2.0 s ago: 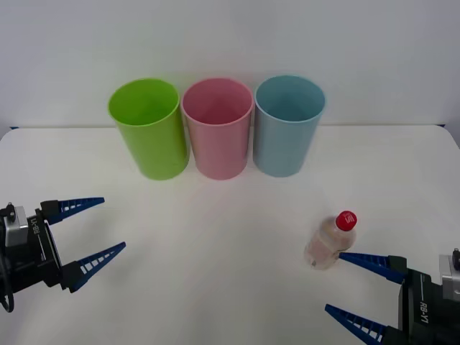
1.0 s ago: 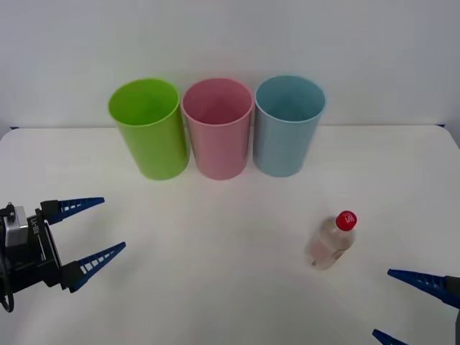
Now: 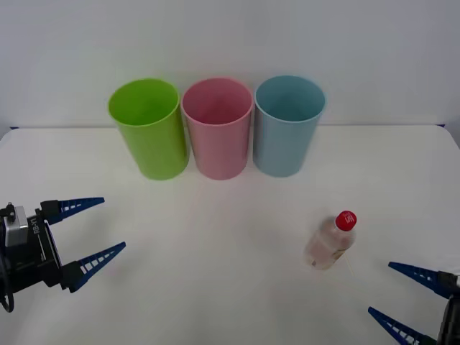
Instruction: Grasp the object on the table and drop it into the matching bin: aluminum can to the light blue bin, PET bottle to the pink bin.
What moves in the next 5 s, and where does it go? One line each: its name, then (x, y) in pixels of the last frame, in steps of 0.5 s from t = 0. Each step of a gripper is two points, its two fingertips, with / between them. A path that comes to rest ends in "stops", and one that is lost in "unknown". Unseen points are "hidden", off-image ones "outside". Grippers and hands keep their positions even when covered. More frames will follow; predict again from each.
PET bottle with red cap: (331, 241) (331, 241) (331, 241) (331, 241) (331, 241) (329, 240) (326, 239) (327, 238) (332, 226) (333, 200) (310, 151)
robot's right gripper: (374, 308)/(393, 266) (343, 289)/(365, 254) (323, 282)/(347, 250) (307, 266)/(333, 238) (294, 254)/(321, 226) (298, 247)/(320, 224) (308, 236)/(315, 228) (309, 238)/(316, 230) (312, 227)/(320, 217) (309, 205)/(317, 194) (285, 159)/(294, 147)

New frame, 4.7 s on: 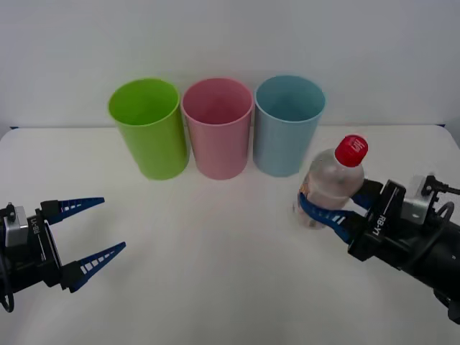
PET bottle with red cap: (331, 183) (292, 124) (256, 87) (222, 54) (215, 50) (216, 51) (214, 118) (214, 127) (213, 126) (221, 125) (224, 126)
robot's right gripper: (304, 187)/(312, 174) (265, 129)/(275, 118) (221, 82)/(232, 75) (203, 52)/(214, 46) (199, 45)/(210, 41) (199, 49)/(215, 43) (186, 53)/(228, 37) (185, 49)/(227, 33) (200, 40)/(239, 20) (249, 101)/(282, 71) (303, 174)/(334, 139)

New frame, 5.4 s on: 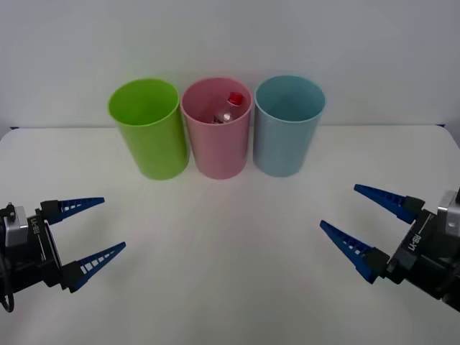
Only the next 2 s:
robot's right gripper: (325, 220)/(356, 187) (343, 260)/(369, 226) (346, 264)/(373, 228) (345, 267)/(371, 230) (343, 271)/(368, 233)

